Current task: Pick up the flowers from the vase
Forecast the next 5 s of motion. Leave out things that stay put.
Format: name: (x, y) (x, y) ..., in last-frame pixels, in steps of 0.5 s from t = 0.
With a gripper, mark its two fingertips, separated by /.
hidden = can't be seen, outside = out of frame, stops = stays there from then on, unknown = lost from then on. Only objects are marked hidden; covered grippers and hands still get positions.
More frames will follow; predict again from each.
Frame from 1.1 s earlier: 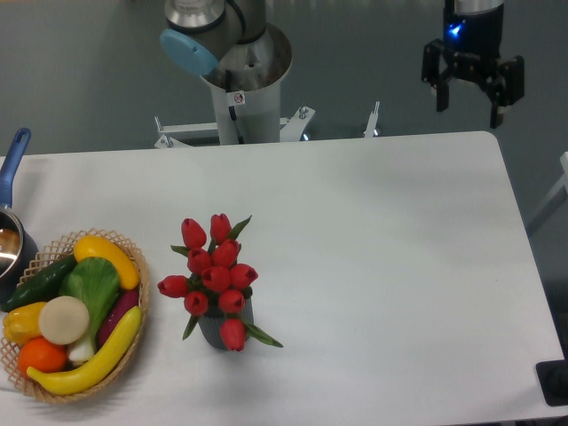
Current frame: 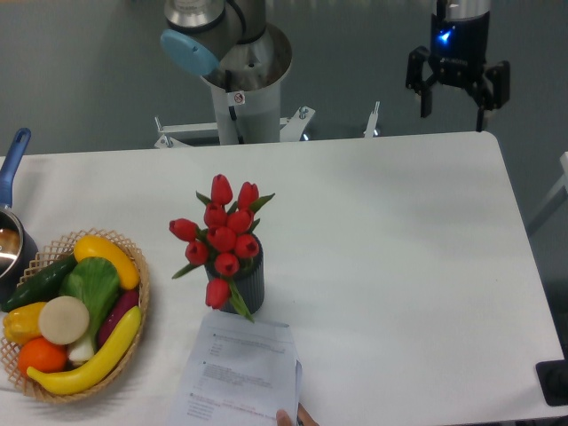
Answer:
gripper: (480, 127)/(428, 114) (474, 135)/(419, 124) (429, 171)/(376, 156) (385, 180)/(331, 161) (344, 207)/(291, 181) (319, 204)/(267, 175) (305, 208)/(258, 179) (304, 225)/(259, 195) (281, 250)/(240, 217) (250, 258)/(212, 221) (240, 263)/(203, 226)

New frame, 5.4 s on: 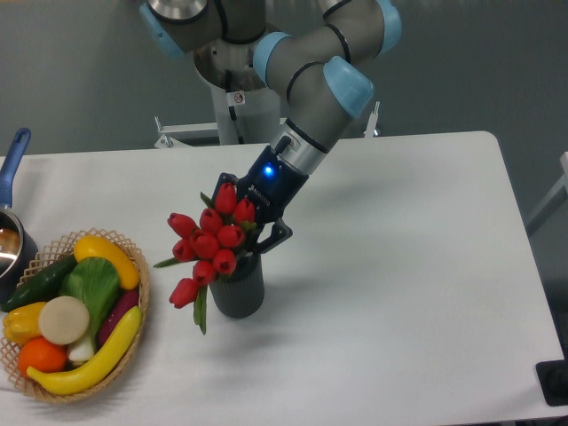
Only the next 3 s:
red tulip bouquet: (211, 247) (212, 246) (219, 240) (231, 227) (250, 205) (279, 177) (305, 166)
gripper: (230, 263)/(210, 242) (227, 260)/(213, 245) (232, 252)/(214, 236) (239, 238)/(218, 222) (251, 219)/(228, 202) (277, 193)/(252, 176) (324, 193)/(299, 178)

